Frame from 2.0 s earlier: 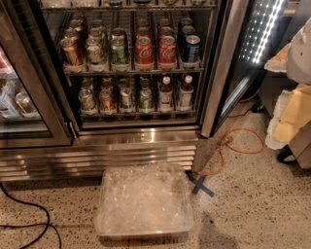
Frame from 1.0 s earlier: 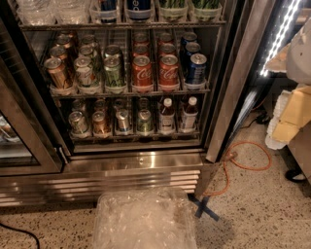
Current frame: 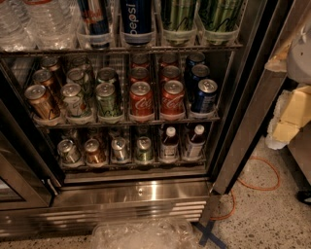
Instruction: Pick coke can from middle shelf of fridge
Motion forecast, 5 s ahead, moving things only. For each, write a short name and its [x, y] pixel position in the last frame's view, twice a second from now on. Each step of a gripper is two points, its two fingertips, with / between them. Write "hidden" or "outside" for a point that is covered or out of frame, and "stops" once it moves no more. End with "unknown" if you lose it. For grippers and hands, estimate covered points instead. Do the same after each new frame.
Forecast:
robot gripper with yellow fingers: [268, 145]/[265, 66] [264, 146]/[266, 65] [260, 147]/[267, 63] [243, 153]/[259, 69] [220, 167]/[244, 84] [217, 165]/[243, 81] [214, 163]/[241, 78] [199, 158]/[238, 85] [193, 155]/[246, 94] [186, 147]/[243, 94] [183, 145]/[242, 94]

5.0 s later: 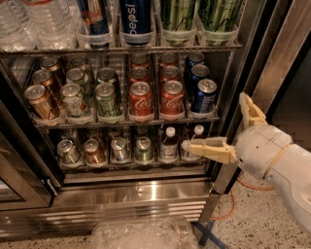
robot gripper with yellow fingers: [183, 145]/[242, 94] [178, 147]/[240, 103] [183, 153]/[249, 122] [146, 153]/[213, 114] [134, 153]/[201, 111] [131, 155]/[198, 116] [131, 153]/[197, 117] [125, 153]/[193, 120] [119, 154]/[189, 123] [118, 151]/[187, 123] [123, 144]/[190, 117]

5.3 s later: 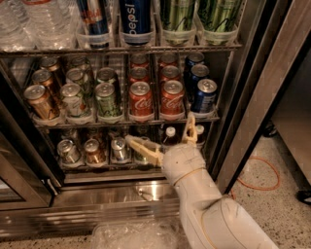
robot gripper with yellow fingers: [127, 139]/[191, 113] [130, 138]/[194, 114] [133, 137]/[197, 115] [136, 134]/[198, 114] [137, 125]/[197, 108] [141, 121]/[192, 108] [143, 120]/[191, 107] [147, 118]/[187, 107] [149, 115]/[186, 106] [149, 113]/[186, 104] [150, 110]/[186, 103]

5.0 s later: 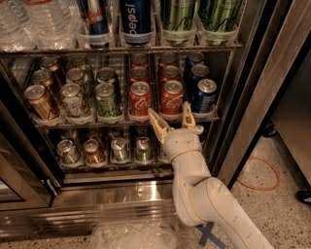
red Coca-Cola can: [172, 99] [171, 99] [171, 99] [171, 99] [171, 99] [171, 98] [171, 93] [170, 87] [171, 86] [173, 89] [173, 96]
red Coca-Cola can: [168, 71] [167, 70] [167, 70] [167, 70] [167, 70] [167, 70] [167, 69] [168, 70] [168, 73] [168, 77] [170, 83]
robot gripper with yellow fingers: [150, 110]/[186, 103] [152, 101]/[185, 96] [153, 97]/[184, 94] [155, 96]/[184, 94] [157, 95]/[184, 93] [157, 94]/[184, 92] [156, 90]/[184, 88] [155, 86]/[184, 83] [156, 85]/[185, 80] [157, 88]/[186, 82] [157, 97]/[187, 89]

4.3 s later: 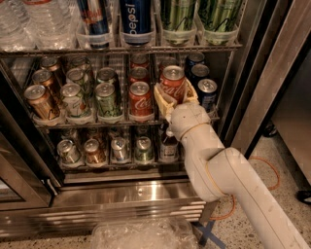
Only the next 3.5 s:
red Coca-Cola can: [173, 86] [173, 93] [170, 100] [165, 107] [161, 114] [157, 118] [154, 121] [152, 124]
red Coca-Cola can: [168, 75] [169, 81] [170, 83] stops
robot gripper with yellow fingers: [156, 85]/[186, 80] [157, 94]/[187, 86] [154, 103]/[184, 92] [150, 112]/[179, 98] [145, 121]/[174, 103] [142, 126]/[171, 106] [138, 130]/[168, 110] [136, 133]/[166, 112]

